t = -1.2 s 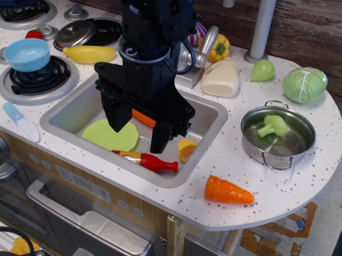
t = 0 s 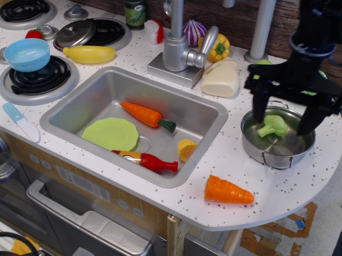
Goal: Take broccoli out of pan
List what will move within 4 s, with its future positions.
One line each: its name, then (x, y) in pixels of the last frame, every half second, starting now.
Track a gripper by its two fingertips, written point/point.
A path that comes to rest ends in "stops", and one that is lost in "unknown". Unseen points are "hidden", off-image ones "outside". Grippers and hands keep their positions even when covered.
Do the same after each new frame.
green toy broccoli: (274, 126) (274, 126) (274, 126) (276, 125) (279, 125) (281, 107) (254, 136) (236, 153) (228, 159)
black robot gripper: (259, 121)/(302, 135) (258, 123)/(299, 136) (258, 126)/(295, 137) (259, 128)/(294, 137) (261, 129)/(294, 137) (261, 114)/(296, 123) (234, 143)/(269, 154) (223, 158)/(261, 170) (224, 161)/(264, 174)

